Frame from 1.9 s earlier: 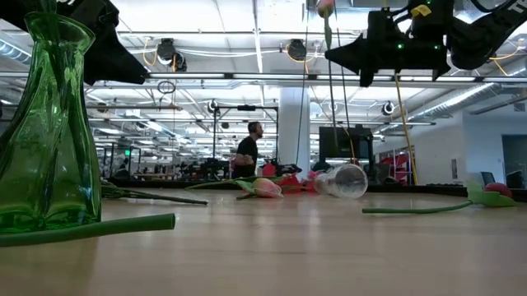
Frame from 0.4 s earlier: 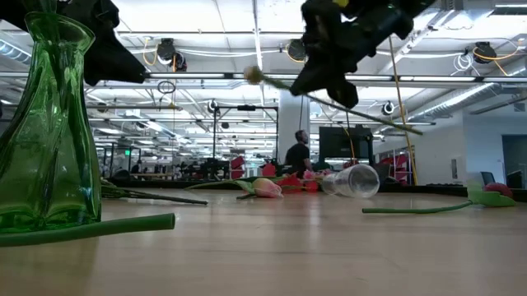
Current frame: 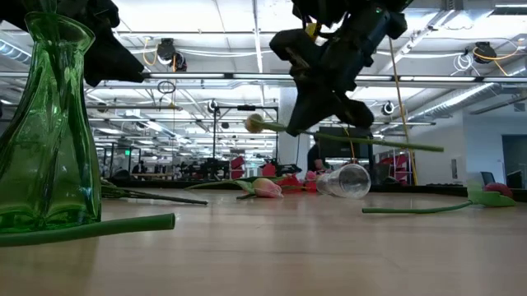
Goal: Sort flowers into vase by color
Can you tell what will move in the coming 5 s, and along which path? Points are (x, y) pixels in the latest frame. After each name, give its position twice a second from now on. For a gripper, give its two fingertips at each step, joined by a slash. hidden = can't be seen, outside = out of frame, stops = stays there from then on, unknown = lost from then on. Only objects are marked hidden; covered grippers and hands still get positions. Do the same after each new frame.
pale pink tulip with long stem: (343, 137) (385, 158) (382, 217) stops
clear glass vase: (344, 182) (347, 182) (355, 182) (355, 182) (352, 182) (352, 181) (358, 181) (367, 182) (387, 175) (384, 144) (363, 121)
robot's right gripper: (289, 134)/(289, 134) (304, 160)/(307, 162) (313, 132)/(330, 144) (342, 110)/(354, 117) (332, 148)/(345, 155) (323, 174)/(342, 182) (338, 198)/(351, 201) (343, 201)/(356, 203) (376, 201)/(389, 203) (335, 128)/(348, 133) (331, 89)/(339, 98)

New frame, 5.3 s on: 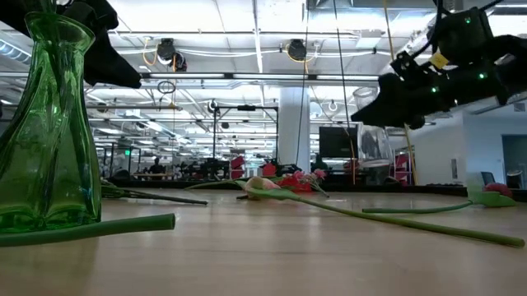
clear glass vase: (373, 136) (374, 145) (374, 154) (371, 159) stops
robot's right gripper: (352, 119)/(359, 122) (360, 132)/(366, 133) (354, 144)/(361, 144) (348, 152)/(355, 150) (347, 152)/(355, 150) (344, 145)/(355, 144) (343, 132)/(356, 133) (347, 95)/(360, 102) (355, 43)/(361, 65) (308, 75)/(330, 84) (300, 129)/(323, 134)

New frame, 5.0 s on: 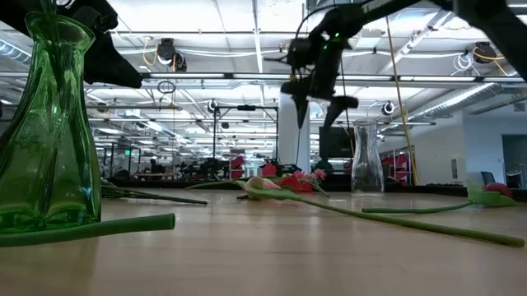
sprig of small pink blossoms: (310, 182) (310, 182) (310, 182) (310, 182) (313, 183) (308, 138) (300, 80) (308, 29) (371, 9) (399, 17) (382, 17)
robot's right gripper: (300, 129)/(323, 134) (301, 167)/(320, 168) (304, 177)/(320, 178) (302, 177)/(315, 178) (310, 187)/(321, 187) (314, 190)/(316, 190) (307, 131)/(307, 131) (318, 42)/(318, 42) (361, 2)/(361, 2) (377, 8)/(377, 8) outside

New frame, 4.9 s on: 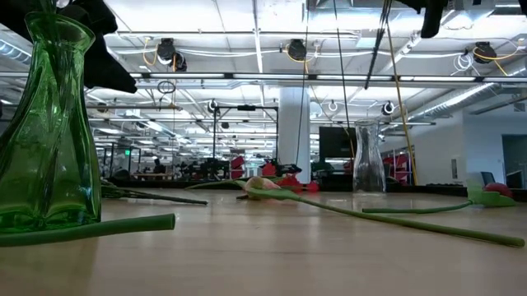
sprig of small pink blossoms: (383, 15) (381, 27) (375, 41) (359, 61) (352, 74) (361, 84) (354, 91) (347, 99) stops
robot's right gripper: outside outside (368, 32)/(368, 32) (352, 67)/(352, 67) (349, 81)/(350, 81) (358, 90)/(358, 90) (357, 93)/(360, 95) (349, 82)/(359, 88) (352, 58)/(365, 64) (378, 46)/(388, 58) (440, 94)/(450, 101)

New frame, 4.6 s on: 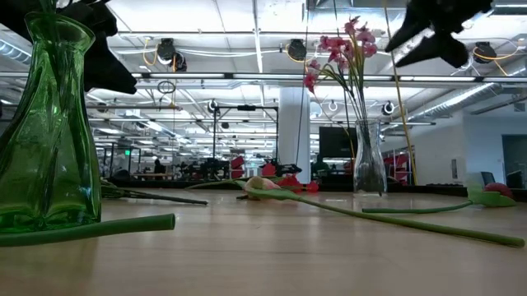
pale pink tulip with long stem: (382, 217) (382, 217) (382, 217) (382, 217) (382, 217) (382, 217) (382, 217) (381, 160) (379, 88) (389, 58) (402, 39)
dark red tulip with leaf: (449, 203) (449, 203) (449, 203) (449, 203) (449, 203) (449, 203) (449, 203) (455, 203) (462, 203) stops
robot's left gripper: (137, 92)/(137, 84) (137, 92)/(138, 84) (137, 92)/(138, 84) (137, 92)/(138, 85) (137, 92)/(138, 85) (136, 94)/(136, 86) (136, 97)/(136, 90) (134, 100)/(134, 93) stops
robot's right gripper: (385, 53)/(395, 67) (445, 98)/(454, 104) (462, 106)/(462, 106) (392, 122)/(392, 122) (279, 107)/(279, 107) (265, 141)/(274, 145) (260, 175)/(281, 177) (283, 213)/(287, 213) (292, 96)/(293, 96) (347, 9)/(347, 9) (391, 13)/(391, 13)

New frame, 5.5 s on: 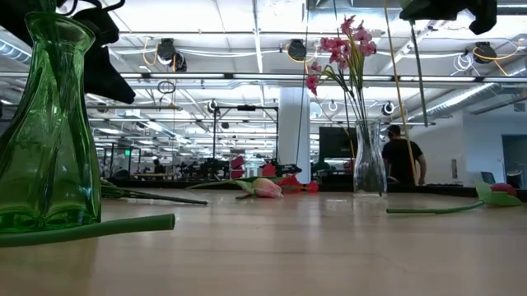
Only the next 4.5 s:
pale pink tulip with long stem: (414, 39) (394, 48) (369, 47) (344, 45) (349, 53) (361, 62) (366, 81) (369, 94) (369, 102) (365, 104)
clear glass vase: (370, 158) (370, 158) (370, 158) (370, 158) (370, 158) (370, 158) (376, 158) (382, 158) stops
robot's right gripper: (402, 16)/(402, 16) (380, 24)/(381, 24) (298, 66)/(298, 66) (313, 5)/(313, 5) (359, 6)/(359, 6) (362, 26)/(362, 26) (352, 59)/(352, 59) (354, 71)/(354, 72) (358, 69)/(360, 71) (372, 53)/(374, 57)

